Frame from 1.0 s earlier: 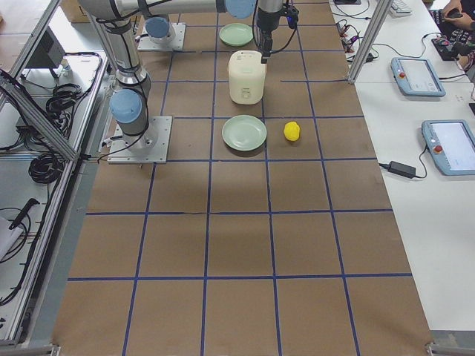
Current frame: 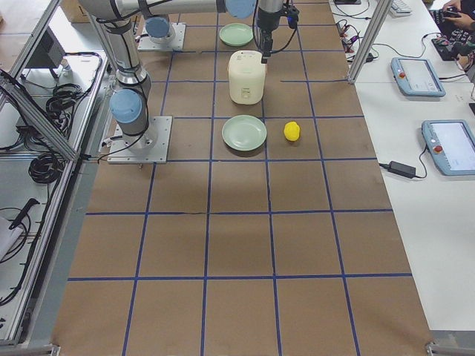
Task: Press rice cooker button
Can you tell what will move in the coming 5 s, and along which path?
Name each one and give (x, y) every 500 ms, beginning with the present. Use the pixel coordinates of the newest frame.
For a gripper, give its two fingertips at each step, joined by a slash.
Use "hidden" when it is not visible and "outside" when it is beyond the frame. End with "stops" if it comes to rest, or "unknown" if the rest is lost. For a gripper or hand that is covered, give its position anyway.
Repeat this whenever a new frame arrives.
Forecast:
robot gripper: (263, 64)/(265, 64) (263, 63)/(264, 63) (262, 62)/(264, 62) (261, 61)/(263, 61) (259, 60)/(261, 60) (257, 61)/(258, 61) (252, 65)/(253, 65) (247, 69)/(249, 69) stops

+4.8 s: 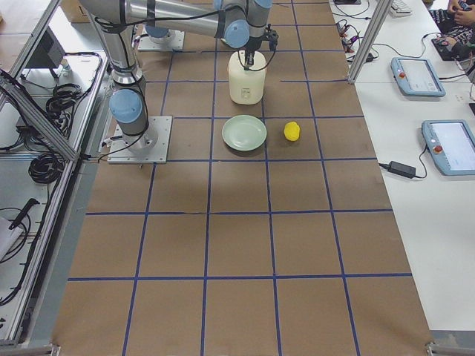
cream rice cooker: (246, 77) (246, 77) (246, 77) (246, 77) (246, 77) (246, 77) (246, 77) (246, 74) (246, 69) (246, 65) (246, 65)
robot gripper: (246, 70)/(247, 70) (245, 71)/(247, 71) (245, 71)/(247, 71) (245, 71)/(246, 71) (245, 71)/(246, 71) (245, 71)/(246, 71) (248, 68)/(249, 68) (257, 59)/(259, 59) (262, 59)/(264, 59) stops

